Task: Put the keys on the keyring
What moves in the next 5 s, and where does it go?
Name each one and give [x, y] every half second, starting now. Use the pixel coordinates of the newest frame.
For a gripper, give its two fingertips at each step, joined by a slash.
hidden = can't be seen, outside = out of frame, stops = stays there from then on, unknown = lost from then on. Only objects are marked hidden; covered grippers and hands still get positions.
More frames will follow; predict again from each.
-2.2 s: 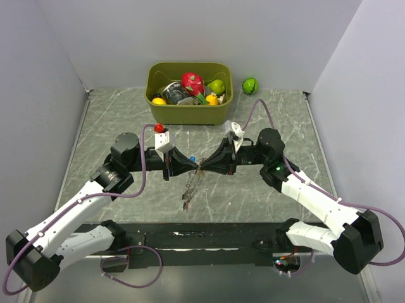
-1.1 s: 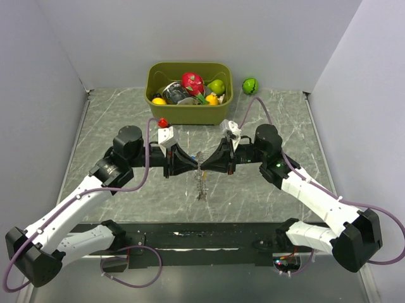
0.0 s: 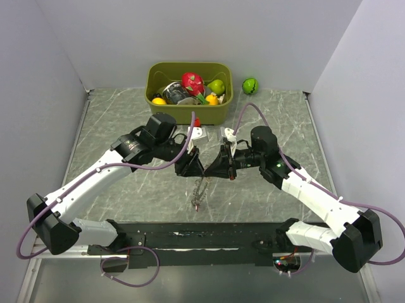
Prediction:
large metal keyring: [201, 186] [202, 185] [203, 185] [202, 184] [203, 182] [205, 176] [205, 172] stops
key with yellow tag: [206, 180] [207, 180] [208, 180] [208, 180] [209, 178] [210, 169] [211, 166] [213, 163] [213, 159] [214, 160] [213, 165]
robot's left gripper: [203, 171]/[204, 175] [201, 168]/[202, 174] [202, 169]/[203, 175] [203, 173]/[204, 174] [204, 174]/[204, 174] [206, 167]/[206, 167] [206, 160]/[206, 160] stops
robot's right gripper: [204, 173]/[204, 173] [204, 173]/[204, 173] [204, 174]/[204, 174] [204, 173]/[204, 173] [205, 173]/[205, 172] [210, 171]/[213, 155] [212, 169]/[216, 152] [212, 166]/[213, 157] [212, 160]/[212, 160] [212, 160]/[212, 160] [212, 164]/[212, 164]

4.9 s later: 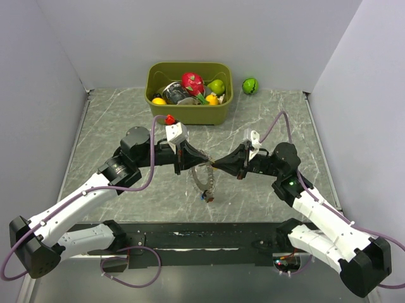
large metal keyring: [202, 173] [209, 170] [211, 171] [206, 173] [210, 173] [205, 174] [202, 174] [208, 177] [205, 174] [206, 177] [209, 177]
key with yellow tag: [213, 164] [212, 169] [212, 171] [210, 172] [211, 172] [209, 172] [208, 172] [211, 170] [211, 174] stops
robot's right gripper: [212, 164]/[212, 164] [214, 171]/[217, 159] [215, 166]/[221, 151] [214, 165]/[216, 157] [211, 168]/[212, 164] [210, 168]/[210, 168] [209, 168]/[209, 168] [211, 167]/[212, 159] [215, 161]/[221, 149] [218, 154]/[224, 145] [217, 154]/[221, 147]

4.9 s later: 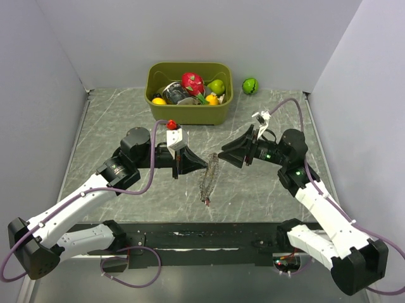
large metal keyring: [209, 177] [209, 177] [207, 177] [206, 175] [207, 177] [207, 177] [206, 176] [206, 176] [205, 176] [211, 165] [212, 165]
robot's left gripper: [207, 165]/[207, 165] [207, 165]/[207, 165] [207, 165]/[207, 165] [208, 165]/[208, 165] [208, 165]/[208, 165] [208, 165]/[208, 165] [208, 165]/[208, 165] [208, 165]/[208, 165] [208, 165]/[208, 165] [205, 163]/[206, 170] [205, 156]/[208, 166]
robot's right gripper: [218, 154]/[222, 147] [217, 159]/[219, 151] [217, 160]/[218, 156] [216, 159]/[216, 156] [215, 159]/[216, 156] [214, 160]/[215, 156] [213, 160]/[213, 157] [213, 162]/[212, 160] [212, 161]/[212, 161] [210, 157]/[210, 157] [211, 155]/[211, 155]

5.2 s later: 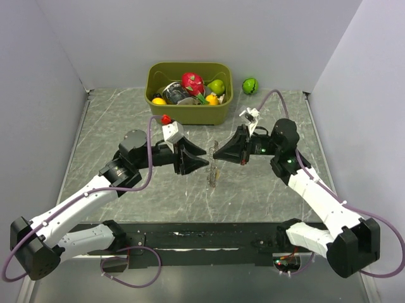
large metal keyring: [213, 164] [213, 167] [213, 170] [212, 173] [211, 176] [212, 173] [212, 173] [209, 174] [205, 176] [199, 174] [192, 173]
key with yellow tag: [218, 175] [219, 176] [219, 177] [220, 178] [219, 180] [219, 179] [219, 179] [217, 179] [214, 181] [208, 181] [202, 177]
robot's left gripper: [205, 152]/[208, 161] [208, 157]/[209, 161] [211, 162]/[211, 166] [211, 162]/[211, 165] [212, 162]/[212, 163] [212, 164]/[212, 164] [212, 164]/[212, 164] [209, 165]/[209, 165] [204, 166]/[204, 166] [199, 166]/[199, 166] [191, 162]/[191, 162]
robot's right gripper: [213, 155]/[213, 155] [215, 161]/[215, 161] [215, 161]/[215, 161] [215, 162]/[215, 162] [214, 161]/[214, 161] [214, 162]/[214, 162] [214, 164]/[212, 158] [216, 169]/[214, 149] [215, 167]/[216, 147] [211, 162]/[216, 146] [207, 156]/[215, 146]

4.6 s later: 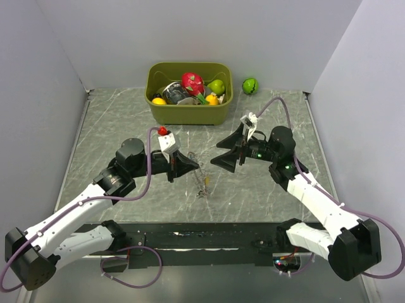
large metal keyring: [197, 174] [189, 173] [180, 172] [169, 172] [162, 171] stops
key with yellow tag: [207, 181] [200, 175] [190, 173] [178, 173] [171, 174] [174, 175] [174, 176] [173, 177] [174, 178] stops
robot's left gripper: [198, 165]/[198, 165] [188, 162]/[188, 162] [178, 165]/[178, 165] [162, 163]/[162, 163] stops
robot's right gripper: [210, 160]/[216, 145] [206, 154]/[215, 146] [194, 153]/[208, 148] [188, 159]/[199, 157] [187, 165]/[196, 164] [186, 165]/[191, 165] [186, 166]/[191, 165] [186, 168]/[191, 167] [184, 167]/[190, 165] [180, 166]/[187, 160] [180, 171]/[185, 164]

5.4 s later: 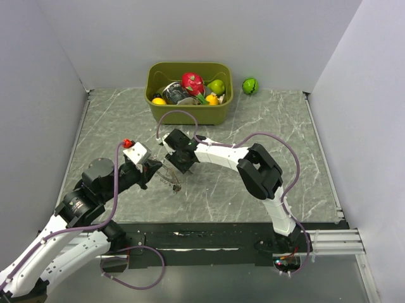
robot's right gripper: [182, 171]/[187, 165] [184, 173]/[187, 169] [184, 172]/[188, 167] [182, 170]/[187, 165] [185, 170]/[190, 165] [189, 161]/[195, 159] [187, 162]/[191, 162] [185, 165]/[189, 165] [183, 166]/[188, 166] [180, 168]/[184, 167] [186, 171]/[189, 170]

